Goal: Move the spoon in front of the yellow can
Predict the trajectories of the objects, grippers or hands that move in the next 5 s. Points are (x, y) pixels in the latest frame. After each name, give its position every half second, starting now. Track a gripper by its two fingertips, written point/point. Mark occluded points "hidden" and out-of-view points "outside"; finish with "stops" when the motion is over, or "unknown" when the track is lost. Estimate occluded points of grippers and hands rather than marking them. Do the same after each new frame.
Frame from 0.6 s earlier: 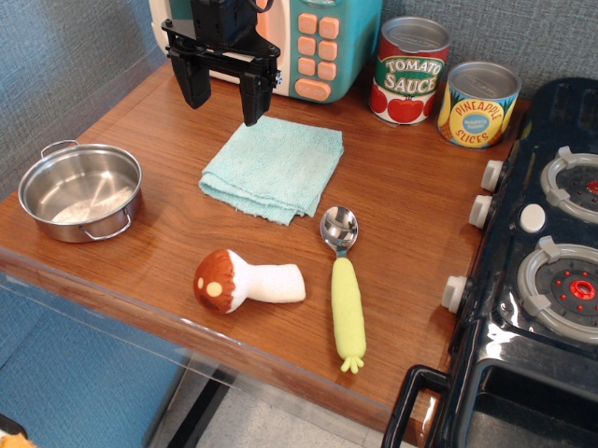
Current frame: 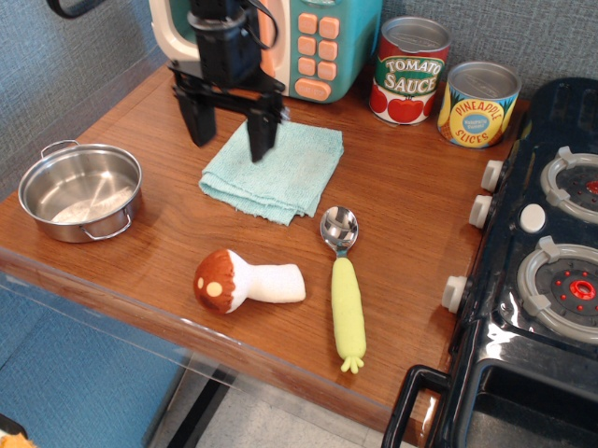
spoon with green handle: (345, 288) (345, 288) (346, 287) (346, 288) (347, 288) (347, 289) (349, 293) (370, 249) (397, 177) stops
black robot gripper: (202, 144)/(258, 160) (281, 232)/(342, 265) (360, 321)/(425, 370) (354, 321)/(423, 371) (351, 281)/(432, 327) (300, 313)/(371, 347) (304, 332)/(361, 357) (329, 286)/(369, 304) (360, 217)/(394, 230) (360, 211)/(395, 224) (358, 173)/(414, 192)

